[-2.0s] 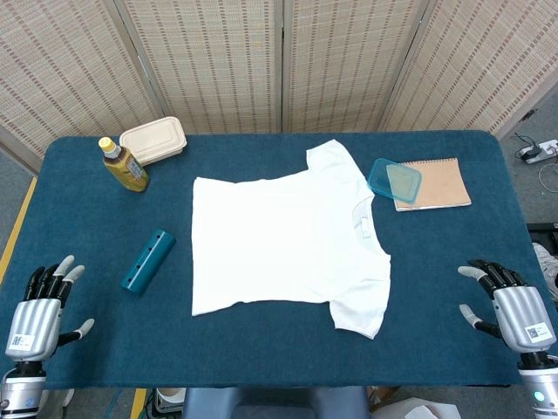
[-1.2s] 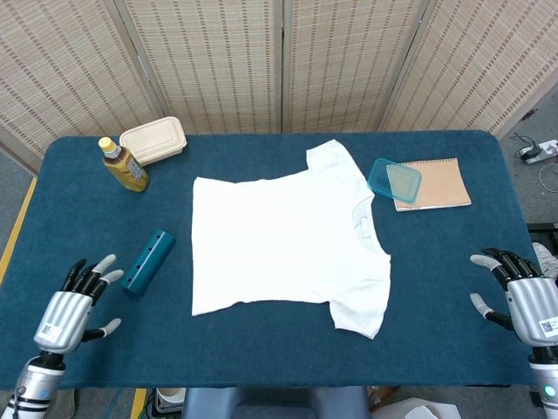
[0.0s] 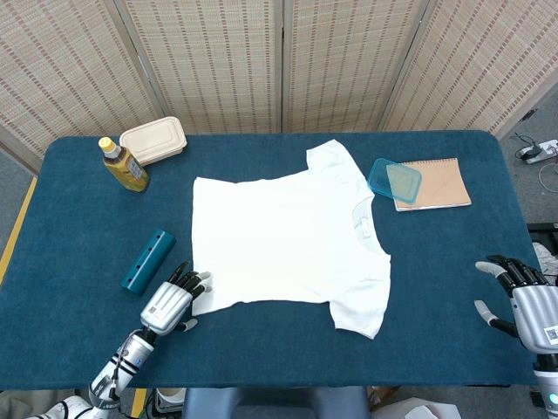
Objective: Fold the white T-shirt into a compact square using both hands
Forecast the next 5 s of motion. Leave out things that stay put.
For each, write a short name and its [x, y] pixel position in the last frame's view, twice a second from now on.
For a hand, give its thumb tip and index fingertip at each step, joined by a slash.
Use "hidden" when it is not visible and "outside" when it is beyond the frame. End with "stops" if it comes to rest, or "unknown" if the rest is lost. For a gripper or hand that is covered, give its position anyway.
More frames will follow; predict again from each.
white T-shirt: [291, 241] [291, 241] [291, 241] [291, 241] [291, 241] [291, 241] [291, 241] [291, 240] [290, 239] [285, 258] [279, 290]
left hand: [196, 321]/[211, 289] [200, 318]/[209, 287] [200, 300]/[207, 288] [203, 298]/[209, 291] [205, 299]/[211, 292] [202, 299]/[208, 292] [201, 299]/[207, 292] [198, 297]/[205, 291] [192, 294]/[199, 288] [167, 310]/[177, 299] [135, 340]/[146, 330]
right hand: [476, 302]/[477, 264] [480, 303]/[480, 266] [478, 302]/[479, 265] [458, 310]/[452, 274] [417, 314]/[404, 287] [400, 309]/[387, 284] [387, 307]/[373, 285] [382, 305]/[369, 291] [378, 305]/[367, 293] [386, 319]/[377, 306] [399, 348]/[390, 333]

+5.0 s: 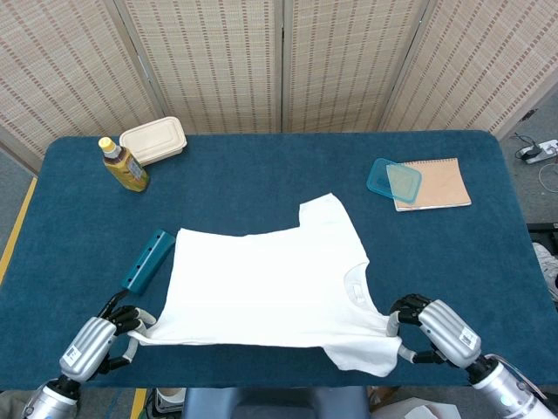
white T-shirt: [279, 290] [277, 310] [276, 308] [276, 295] [276, 291] [276, 288] [275, 287] stops
left hand: [135, 340]/[146, 330] [119, 361]/[129, 352] [122, 356]/[132, 347] [153, 315]/[162, 309] [173, 291]/[180, 284] [175, 275]/[183, 268] [172, 275]/[182, 257] [165, 278]/[181, 232] [149, 275]/[155, 233] [143, 277]/[147, 234] [140, 277]/[141, 232]
right hand: [399, 348]/[390, 333] [405, 369]/[397, 353] [405, 361]/[398, 347] [393, 327]/[387, 315] [385, 304]/[378, 292] [370, 291]/[364, 278] [364, 281]/[358, 270] [361, 270]/[355, 259] [355, 255]/[348, 243] [354, 259]/[337, 234] [355, 277]/[329, 235]

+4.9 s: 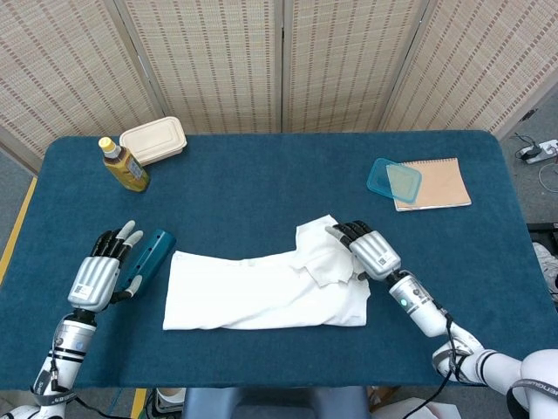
left hand: [140, 277]/[141, 232] [139, 277]/[140, 233] [133, 276]/[133, 230] [128, 277]/[128, 231] [121, 276]/[120, 230] [119, 284]/[126, 243] [124, 287]/[131, 246] [126, 291]/[131, 251] stops
right hand: [357, 277]/[327, 229] [350, 277]/[338, 260] [341, 263]/[337, 251] [339, 239]/[337, 228] [330, 234]/[324, 181] [354, 250]/[342, 207] [372, 302]/[358, 274] [377, 328]/[366, 311] [380, 329]/[375, 315] [377, 329]/[372, 317] [368, 327]/[362, 316]

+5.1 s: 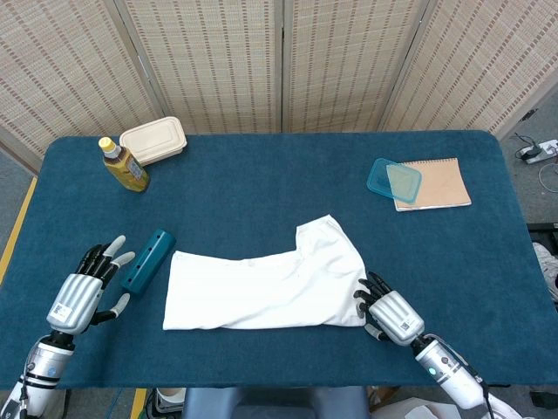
left hand: [127, 295]/[133, 254] [126, 297]/[131, 256] [124, 296]/[130, 255] [125, 295]/[130, 254] [128, 295]/[133, 254] [130, 296]/[135, 255] [130, 292]/[137, 252] [136, 287]/[149, 252] [156, 288]/[179, 262] [165, 288]/[192, 264] [173, 286]/[199, 268]
right hand: [366, 326]/[360, 316] [361, 328]/[355, 318] [359, 325]/[354, 317] [362, 323]/[359, 315] [376, 323]/[373, 316] [386, 322]/[382, 315] [389, 324]/[375, 300] [399, 315]/[375, 263] [416, 291]/[401, 233] [420, 290]/[407, 231] [423, 291]/[412, 231]

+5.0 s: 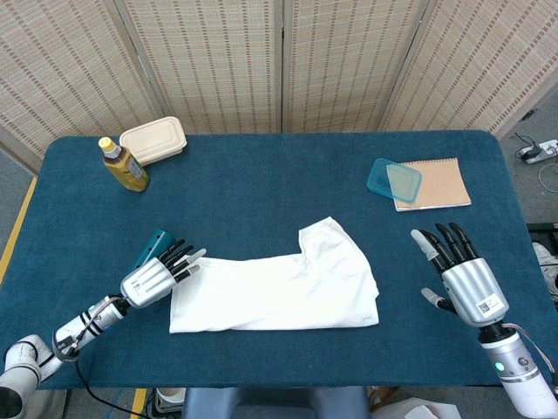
white T-shirt: [281, 286] [281, 286] [282, 286] [283, 286] [288, 286] [302, 284] [315, 280] [321, 282] [322, 282] stops
left hand: [173, 286]/[199, 268] [181, 287]/[206, 271] [189, 286]/[206, 277] [194, 288]/[206, 282] [209, 287]/[221, 282] [242, 278]/[253, 271] [282, 266]/[293, 258] [323, 277]/[333, 269] [337, 275]/[346, 267] [350, 274]/[359, 267] [367, 275]/[376, 263]
right hand: [423, 291]/[412, 231] [427, 291]/[418, 231] [432, 290]/[425, 230] [432, 289]/[428, 230] [438, 287]/[437, 227] [448, 283]/[452, 224] [461, 283]/[469, 223] [470, 284]/[481, 223] [479, 286]/[492, 225] [489, 286]/[504, 225] [493, 286]/[509, 225]

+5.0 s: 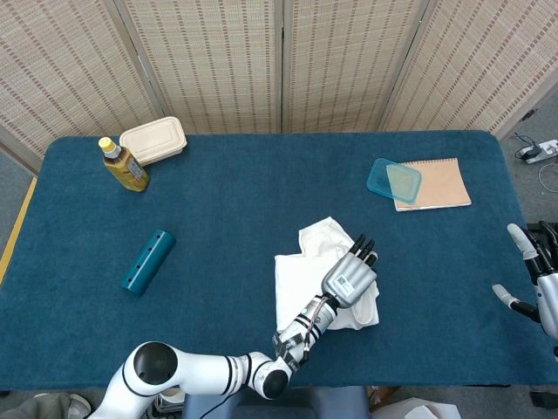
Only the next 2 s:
left hand: [367, 275]/[376, 263] [370, 279]/[385, 250] [320, 270]/[332, 226] [214, 262]/[222, 208] [147, 275]/[142, 219]
right hand: [493, 286]/[509, 225] [492, 285]/[507, 224] [484, 286]/[491, 227] [475, 288]/[474, 233] [466, 295]/[461, 244]

